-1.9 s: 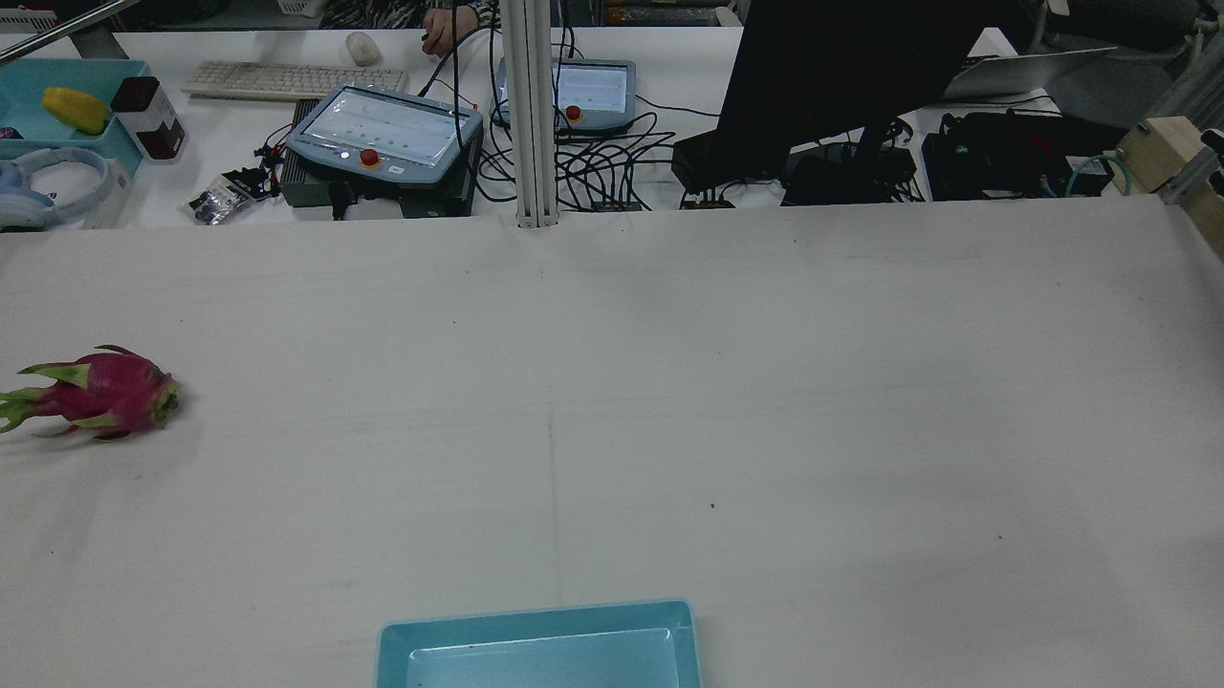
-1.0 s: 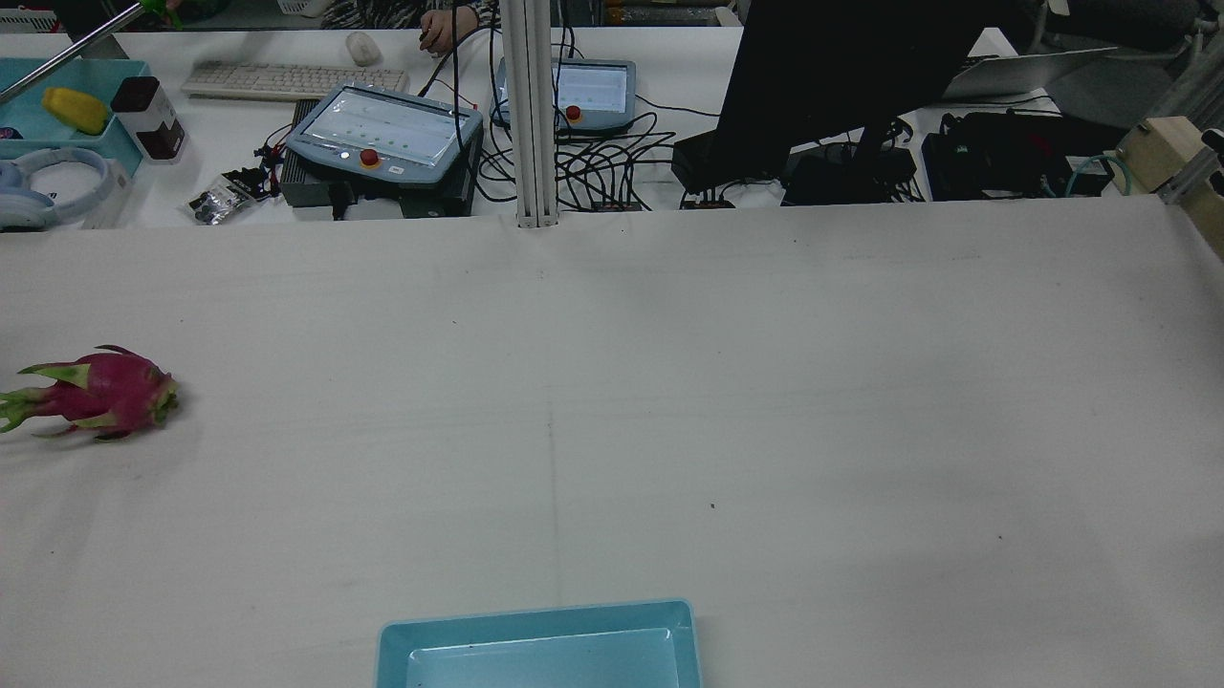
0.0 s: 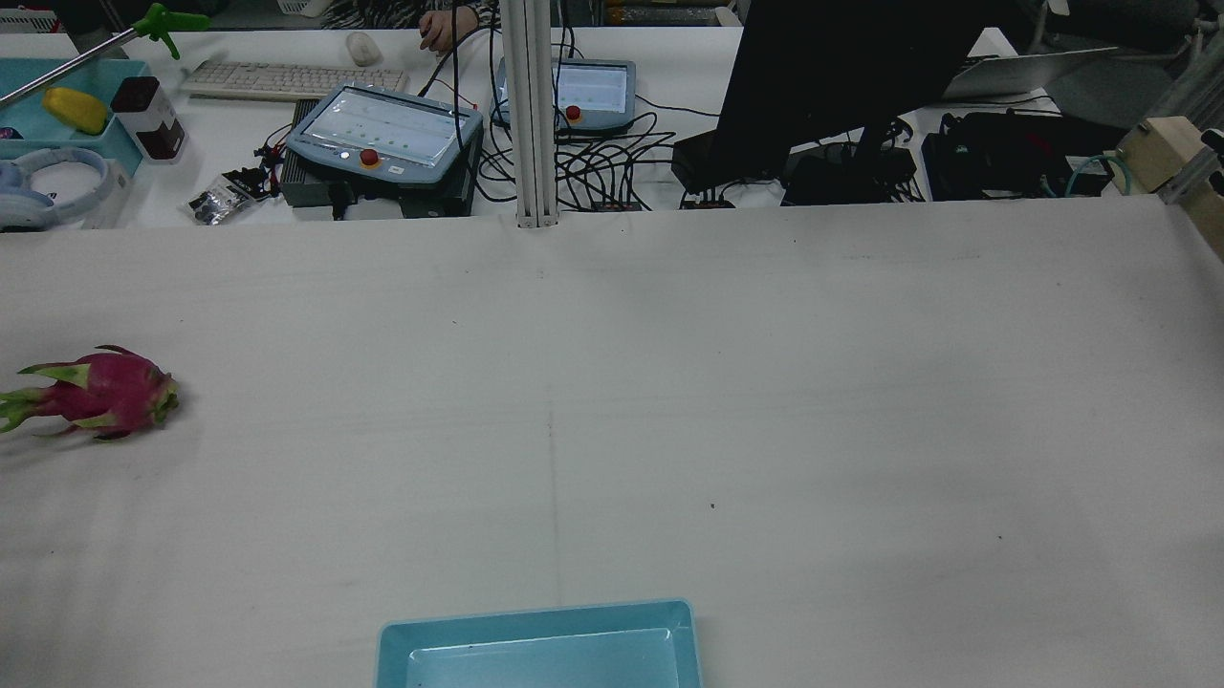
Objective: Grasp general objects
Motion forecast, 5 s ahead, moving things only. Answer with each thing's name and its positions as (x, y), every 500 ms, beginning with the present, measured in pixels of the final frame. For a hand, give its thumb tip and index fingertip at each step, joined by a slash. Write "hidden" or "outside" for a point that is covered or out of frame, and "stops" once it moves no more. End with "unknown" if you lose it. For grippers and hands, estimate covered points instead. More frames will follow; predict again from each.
pink dragon fruit: (101, 394) (101, 394) (101, 394) (101, 394) (106, 394) (119, 395) (121, 401) (110, 415) (101, 422) (114, 420) (149, 412)
white and black robot hand: outside (1, 425)/(120, 291) (26, 446)/(152, 310) (42, 464)/(164, 323) (43, 474)/(163, 331) (58, 485)/(175, 343) (68, 491)/(171, 357) (70, 491)/(146, 375) (73, 487)/(126, 384) (82, 485)/(135, 379) (104, 482)/(164, 370)

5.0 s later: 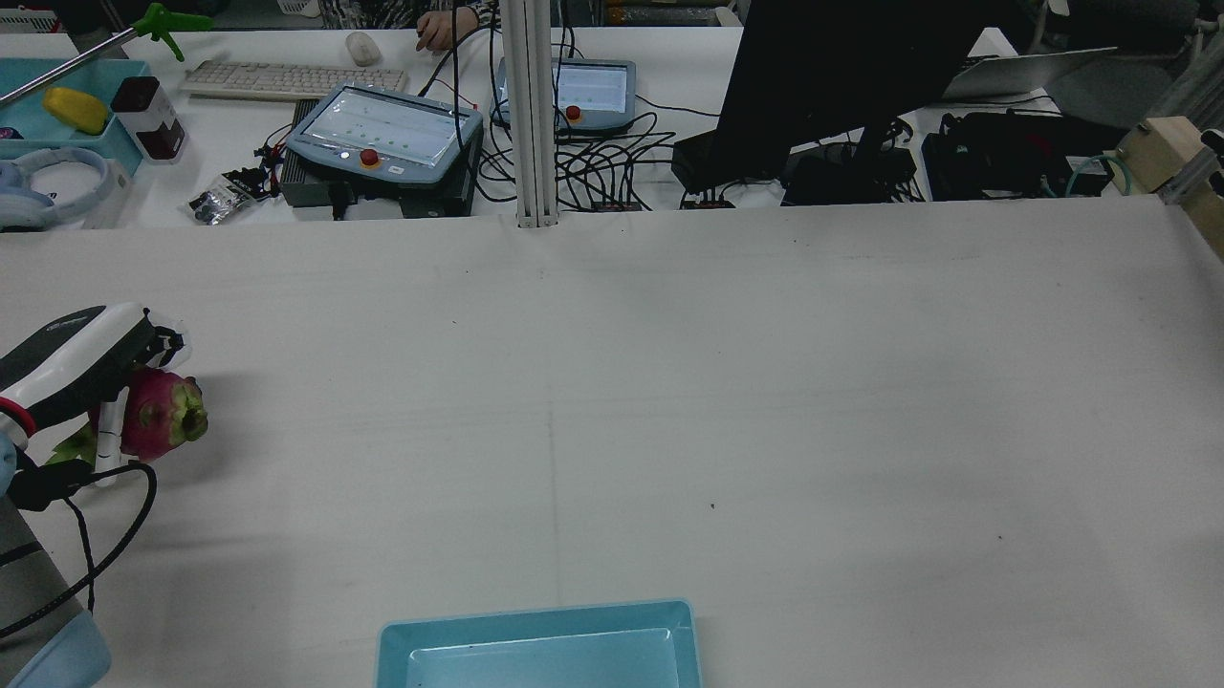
pink dragon fruit: (145, 413) (232, 391) (331, 386) (407, 496) (482, 605) (522, 664) (513, 683) (482, 686) stops
white and black robot hand: (101, 484)/(161, 371) (175, 453)/(244, 347) (264, 449)/(345, 337) (325, 550)/(425, 444) (386, 650)/(505, 551) (447, 686)/(550, 614) (490, 686)/(577, 651) (465, 686)/(645, 540) (260, 472)/(395, 367) (125, 303)/(227, 218) (110, 262)/(194, 158)

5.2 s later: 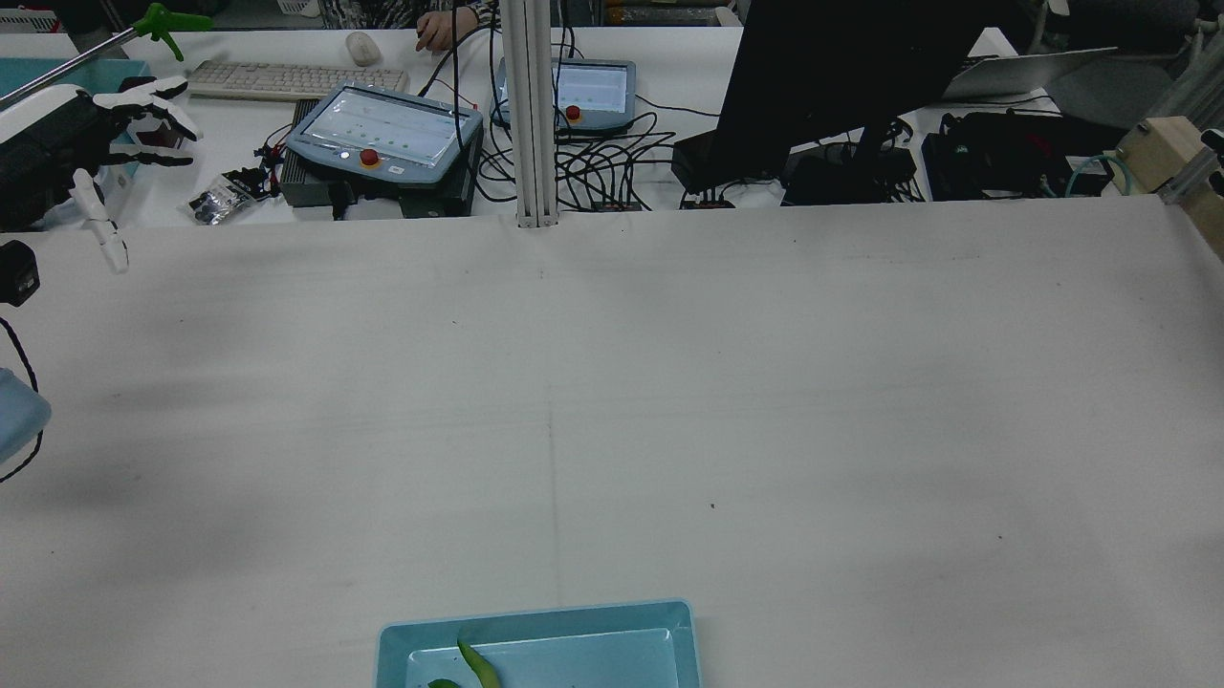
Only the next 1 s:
white and black robot hand: (120, 271)/(193, 161) (92, 347)/(153, 234) (17, 382)/(75, 258)

